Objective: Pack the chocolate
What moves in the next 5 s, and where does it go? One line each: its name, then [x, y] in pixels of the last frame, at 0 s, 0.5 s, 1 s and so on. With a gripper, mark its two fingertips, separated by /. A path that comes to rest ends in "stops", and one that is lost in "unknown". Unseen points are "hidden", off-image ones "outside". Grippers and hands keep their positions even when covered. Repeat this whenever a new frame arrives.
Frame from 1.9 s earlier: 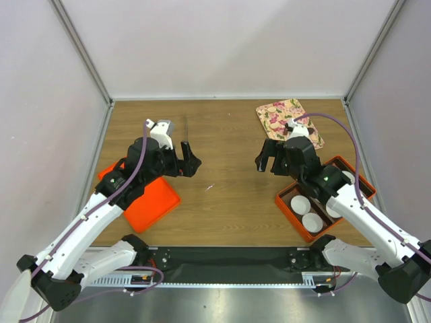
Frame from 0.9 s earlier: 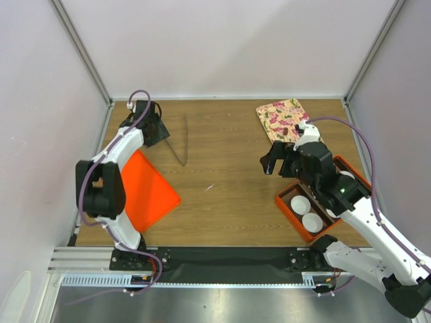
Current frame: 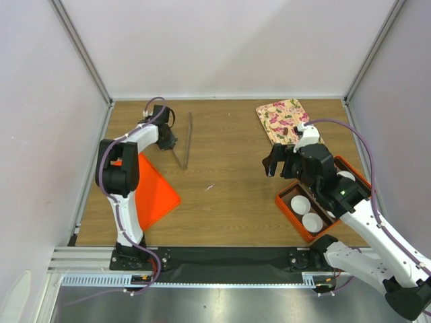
metal tongs: [182, 142] [221, 167] [234, 175] [237, 176] [236, 176] [235, 176] [234, 176] [234, 174] [238, 165] [267, 147] [295, 137]
robot's left gripper: [172, 148]/[172, 148] [211, 172]/[211, 172] [215, 177]/[226, 172] [181, 149]/[200, 139] [156, 162]/[178, 157] [155, 164]/[176, 159] [155, 164]/[177, 160] [155, 164]/[177, 160] [157, 164]/[178, 159] [170, 168]/[191, 168] [174, 170]/[194, 171]
robot's right gripper: [264, 161]/[288, 159] [268, 171]/[291, 170] [266, 177]/[288, 178] [246, 175]/[268, 179] [225, 179]/[247, 182] [224, 177]/[245, 179] [225, 175]/[246, 177] [228, 175]/[246, 176] [230, 158]/[248, 156] [262, 150]/[276, 150] [287, 146]/[300, 148]

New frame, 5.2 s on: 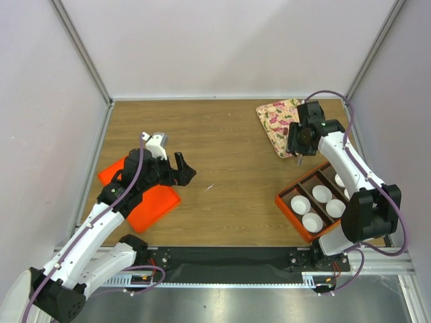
metal tongs: [299, 140] [296, 144] [295, 146] [296, 146] [315, 149] [342, 160] [350, 169] [348, 172] [347, 171] [346, 166] [327, 146]
robot's right gripper: [290, 152]/[302, 154] [286, 156]/[297, 157] [287, 157]/[296, 159] [288, 158]/[294, 159] [301, 155]/[307, 156] [335, 166]/[341, 169] [344, 184]/[350, 187] [342, 183]/[348, 187] [339, 184]/[345, 188] [340, 177]/[350, 183] [308, 149]/[318, 153]

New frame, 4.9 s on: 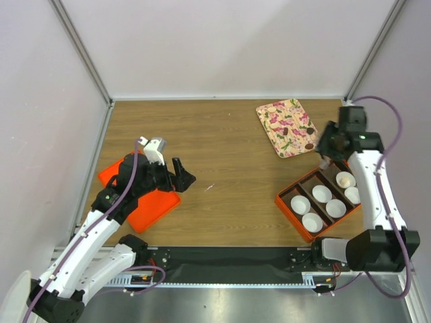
metal tongs: [333, 148] [296, 134] [291, 134] [295, 131] [315, 139] [341, 170] [348, 187] [348, 188] [347, 186] [344, 174] [333, 148]
rectangular brown chocolate: [286, 131] [286, 131] hidden hidden hidden hidden hidden hidden hidden hidden [354, 200]
robot's right gripper: [317, 150]/[327, 155] [285, 141]/[294, 143] [284, 142]/[293, 144] [287, 138]/[293, 139] [313, 142]/[318, 145] [342, 175]/[347, 179] [346, 195]/[351, 199] [347, 195]/[351, 199] [345, 195]/[351, 201] [346, 183]/[354, 190] [316, 146]/[324, 151]

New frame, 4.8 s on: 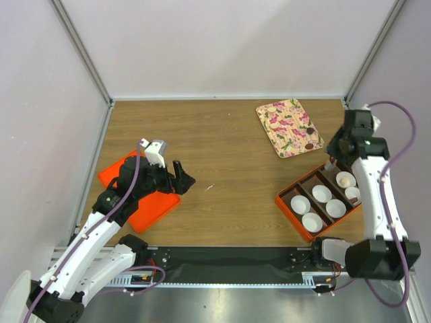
metal tongs: [337, 151] [323, 142] [308, 133] [308, 133] [315, 130] [325, 167] [327, 191] [323, 195] [324, 193] [322, 174] [314, 148]
dark round chocolate: [310, 131] hidden hidden hidden hidden hidden hidden hidden hidden hidden [319, 194]
robot's right gripper: [330, 152]/[338, 157] [308, 138]/[316, 141] [302, 140]/[311, 143] [303, 139]/[311, 141] [308, 133]/[315, 135] [317, 172]/[325, 176] [320, 198]/[328, 202] [317, 204]/[324, 208] [314, 199]/[324, 206] [318, 171]/[328, 178] [305, 157]/[315, 161]

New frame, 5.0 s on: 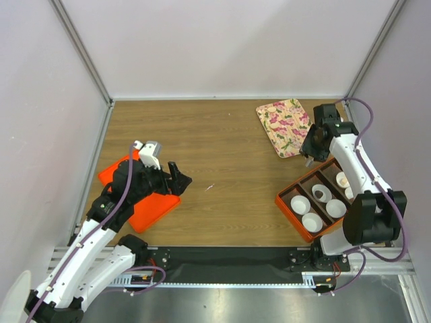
metal tongs: [314, 146] [313, 142] [310, 141] [309, 143] [317, 139] [325, 152] [333, 171] [340, 190] [340, 197] [339, 205] [336, 207]
robot's right gripper: [305, 154]/[314, 159] [306, 149]/[315, 153] [303, 149]/[312, 153] [302, 149]/[309, 153] [308, 147]/[314, 149] [333, 159]/[339, 162] [336, 184]/[342, 188] [336, 197]/[341, 202] [336, 200]/[342, 205] [336, 205]/[341, 211] [333, 207]/[338, 213]

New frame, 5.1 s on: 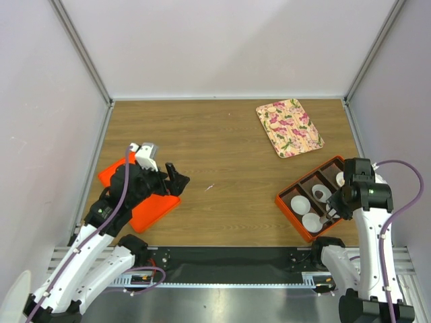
metal tongs: [336, 207] [337, 207] [339, 204] [331, 174] [297, 132] [280, 122] [278, 125] [280, 128] [294, 152] [309, 189] [313, 202]
oval white chocolate: [271, 109] [271, 109] [271, 109] [271, 109] [271, 109] [271, 109] [272, 109] [272, 109] hidden [307, 166] [312, 177]
robot's right gripper: [333, 207]/[338, 212] [333, 206]/[340, 213] [333, 204]/[341, 213] [331, 173]/[341, 180] [285, 136]/[295, 139] [274, 133]/[284, 134] [276, 134]/[285, 135] [275, 140]/[282, 140] [295, 152]/[302, 154] [307, 196]/[314, 200] [306, 202]/[311, 207]

